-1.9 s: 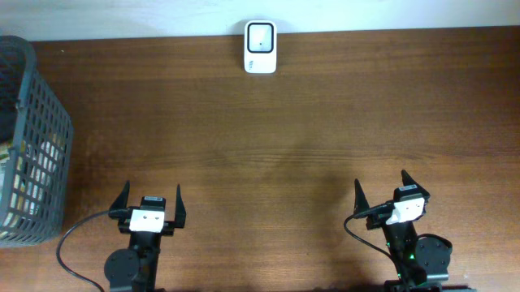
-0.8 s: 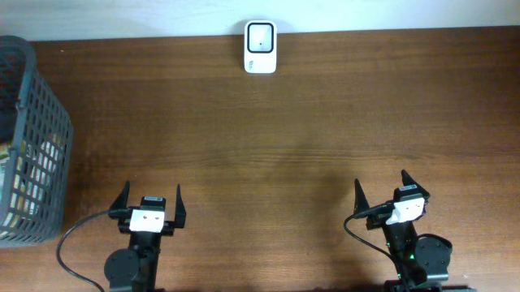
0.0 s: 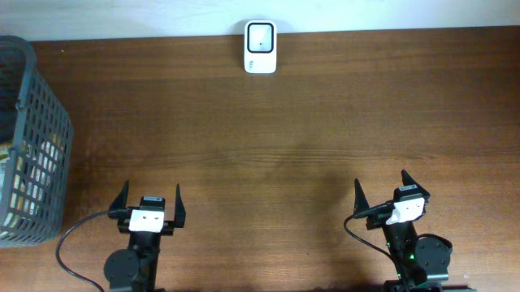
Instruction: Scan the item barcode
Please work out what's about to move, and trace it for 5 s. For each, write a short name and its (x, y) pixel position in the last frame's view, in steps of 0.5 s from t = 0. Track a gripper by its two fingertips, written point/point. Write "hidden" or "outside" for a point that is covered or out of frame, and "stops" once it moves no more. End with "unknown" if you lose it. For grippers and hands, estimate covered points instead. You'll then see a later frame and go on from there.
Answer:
pale yellow snack bag: (10, 183) (10, 183) (10, 183) (10, 183) (10, 183) (10, 183) (10, 183) (10, 183) hidden hidden (132, 79)
robot's left gripper: (130, 181)/(176, 186) (131, 180)/(177, 185) (134, 176)/(181, 183) (133, 155)/(182, 167) (131, 56)/(177, 69) outside outside/(0, 149) outside/(27, 171) outside/(2, 188) outside (133, 58)/(133, 58)

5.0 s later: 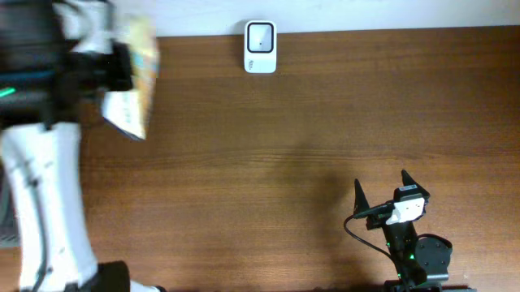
pale yellow snack bag: (132, 79) (228, 150) (242, 160) stops
green and yellow pouch: hidden (6, 152) (6, 152) (6, 152) (6, 152) (6, 152) (6, 152) hidden hidden hidden (184, 130)
robot's left gripper: (133, 58)/(133, 58) (237, 136)/(252, 143) (242, 137)/(257, 143) (230, 144)/(252, 155) (114, 16)/(167, 18) outside outside outside/(4, 137) outside outside (174, 112)/(179, 112)

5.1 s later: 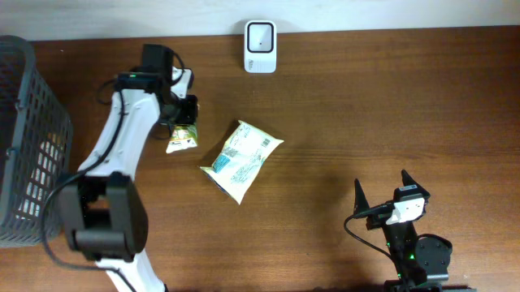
green and yellow pouch: (184, 130) (214, 149) stops
white tube with gold cap: (40, 176) (40, 176) (40, 176) (35, 167) (30, 158) (23, 158) (16, 141) (81, 102) (188, 137) (195, 144) (195, 144)
robot's left gripper: (185, 115)/(189, 115) (215, 137)/(226, 137) (144, 58)/(174, 55) outside (14, 181)/(41, 157) (39, 179)/(45, 175) outside (103, 61)/(109, 60) (183, 146)/(202, 145) (32, 100)/(84, 77) outside

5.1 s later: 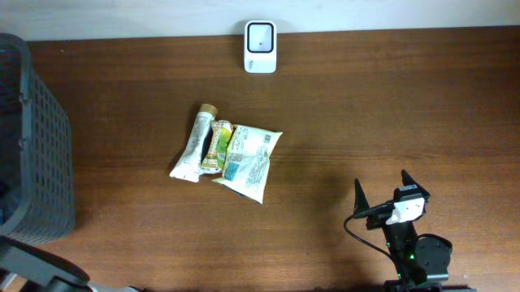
pale yellow snack bag: (248, 162) (248, 162) (248, 162) (248, 162) (248, 162) (249, 162) (264, 164) (275, 165) stops
green and yellow pouch: (216, 148) (216, 148) (216, 148) (216, 148) (216, 148) (217, 148) (232, 150) (243, 152) stops
white tube with gold cap: (195, 144) (195, 144) (195, 144) (195, 144) (195, 144) (195, 144) (210, 146) (222, 148) stops
small teal tissue pack: hidden hidden hidden hidden (146, 75) (165, 118) (178, 149) (184, 148) (193, 144) stops
robot's left gripper: outside outside/(11, 207) outside outside/(2, 192) (10, 43)/(15, 43) (167, 133)/(169, 133) (207, 149)/(209, 149) (169, 117)/(205, 119) (128, 80)/(175, 82) (94, 84)/(143, 79) (93, 84)/(142, 79)
robot's right gripper: (358, 180)/(400, 171) (358, 180)/(400, 171) (358, 180)/(400, 171) (358, 180)/(400, 171) (358, 180)/(400, 171) (358, 180)/(400, 171) (358, 180)/(400, 171) (358, 180)/(400, 171) (362, 176)/(406, 168) (333, 180)/(366, 162) (262, 147)/(280, 147)

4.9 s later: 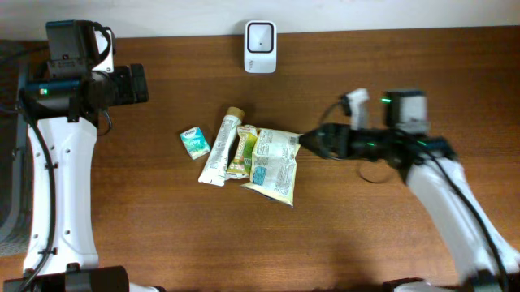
pale yellow snack bag: (275, 165) (283, 168) (301, 161) (301, 162) (306, 164) (316, 165) (319, 159) (325, 146) (331, 132) (316, 85) (300, 37)
robot's right gripper: (297, 141)/(317, 142) (247, 187)/(267, 192) (322, 150)/(357, 154) (264, 187)/(293, 178) (299, 189)/(333, 182) (343, 147)/(375, 153) (299, 162)/(315, 163) (320, 156)/(320, 157) (347, 129)/(347, 129) (334, 116)/(334, 116) (302, 28)/(302, 28)

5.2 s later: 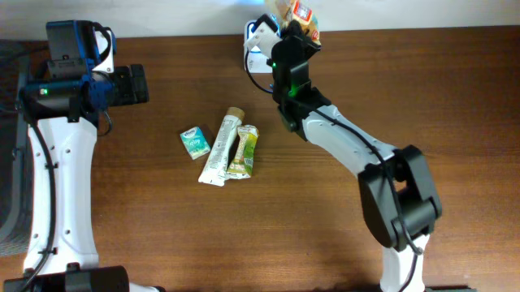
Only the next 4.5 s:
pale yellow snack bag: (294, 18) (276, 29) (313, 27) (365, 21) (428, 115) (428, 140) (427, 144) stops
green and yellow pouch: (243, 152) (243, 152) (243, 152) (243, 152) (243, 152) (243, 152) (243, 152) (244, 153) (245, 154) (264, 158)
robot's right gripper: (293, 25)/(293, 24) (273, 31)/(273, 31) (272, 30)/(272, 30) (376, 5)/(377, 5) (448, 120)/(448, 121) (428, 135)/(452, 163) (357, 93)/(395, 104) (257, 123)/(284, 122) (243, 140)/(262, 137) (286, 139)/(305, 135)

